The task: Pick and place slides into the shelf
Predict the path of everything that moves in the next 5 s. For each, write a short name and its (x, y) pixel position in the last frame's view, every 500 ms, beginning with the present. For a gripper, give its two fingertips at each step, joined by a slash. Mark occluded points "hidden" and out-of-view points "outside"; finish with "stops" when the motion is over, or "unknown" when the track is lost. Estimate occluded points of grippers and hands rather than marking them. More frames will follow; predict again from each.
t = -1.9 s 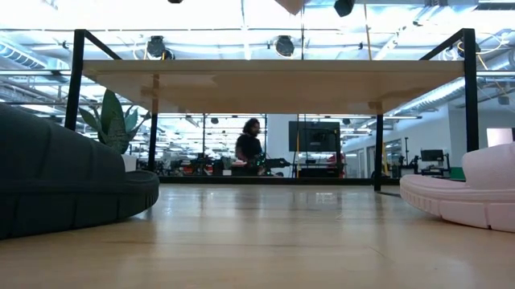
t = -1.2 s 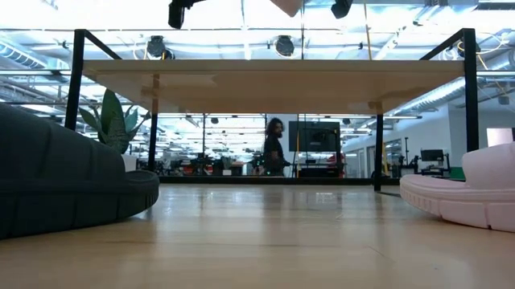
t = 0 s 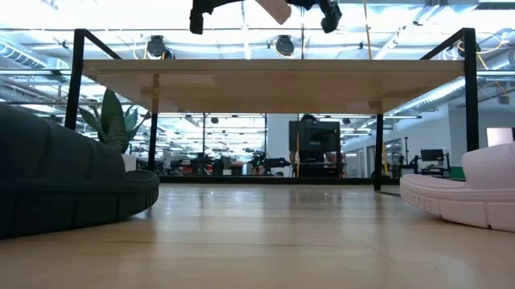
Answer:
pink slide sandal: (273, 6) (265, 2) hidden hidden hidden hidden hidden hidden hidden hidden (330, 6)

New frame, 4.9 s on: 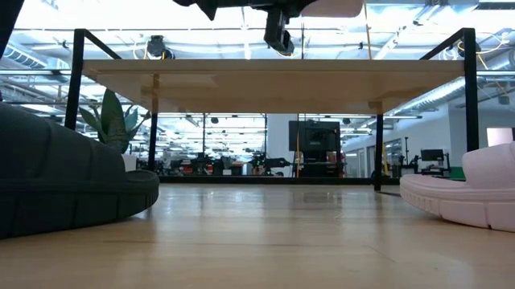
pink slide sandal: (330, 3) (331, 17) (359, 23) (382, 26) (390, 30) (399, 35) (399, 36) (398, 37) (393, 37) (372, 40) (353, 45)
wooden shelf with black metal frame: (271, 90) (271, 90) (271, 90) (272, 90) (272, 90) (273, 90) (272, 90) (272, 91) (268, 91) (253, 92) (245, 94)
robot's left gripper: outside (342, 3)/outside (363, 23)/(367, 16) (378, 29)/(383, 23) (400, 33)/(406, 26) (400, 47)/(406, 40) (382, 65)/(397, 50) (379, 69)/(401, 47) (367, 78)/(395, 52) (342, 79)/(371, 57) (330, 73)/(358, 52)

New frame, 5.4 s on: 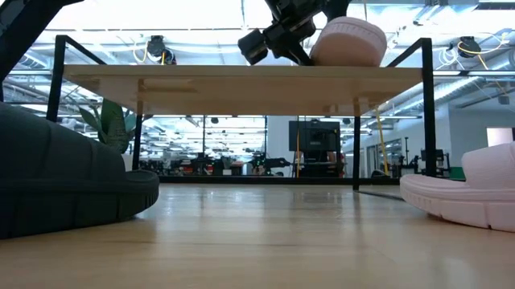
pink slide sandal: (348, 47) (347, 48) (347, 49) (352, 51) (358, 52) (360, 56) (352, 64) stops
robot's left gripper: (321, 76)/(350, 57) (320, 78)/(348, 59) (322, 73)/(349, 55) (321, 64)/(348, 44) (312, 66)/(341, 47) (299, 76)/(323, 61) (300, 68)/(324, 52) (286, 49)/(305, 34) (279, 76)/(294, 60) (273, 92)/(288, 79) (277, 105)/(293, 93)

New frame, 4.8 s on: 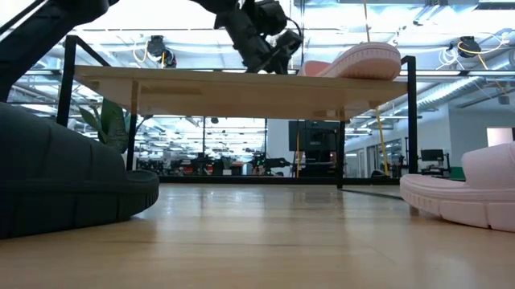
pink slide sandal: (352, 64) (352, 64) (353, 64) (361, 63) (371, 65) (370, 67) (369, 69) (369, 71) (375, 67) stops
wooden shelf with black metal frame: (238, 97) (238, 97) (238, 97) (241, 97) (252, 97) stops
robot's left gripper: (275, 101)/(291, 89) (278, 105)/(293, 93) (291, 113)/(306, 99) (301, 104)/(306, 98) (306, 99)/(309, 96) (308, 96)/(311, 93) (309, 95)/(311, 92) (311, 92)/(313, 89) (316, 102)/(319, 97) (316, 103)/(325, 88) (313, 105)/(323, 88)

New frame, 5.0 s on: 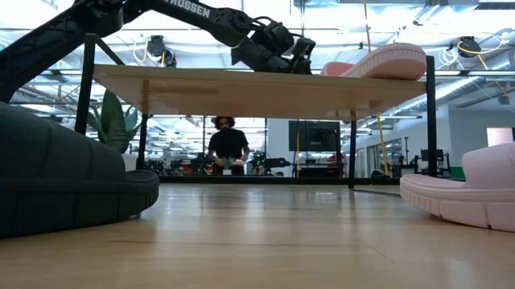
robot's left gripper: (313, 105)/(323, 88) (286, 64)/(294, 48) outside outside outside outside outside outside outside outside outside

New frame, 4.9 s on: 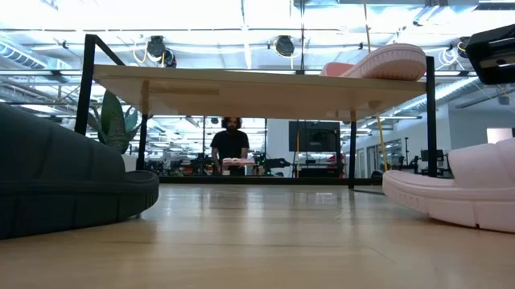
pink slide sandal: (468, 188) (467, 189) (462, 189) hidden hidden hidden hidden (254, 4) (261, 4) (264, 2) (257, 2)
robot's right gripper: outside outside outside/(491, 166) (513, 81)/(512, 81) outside outside outside outside outside outside outside

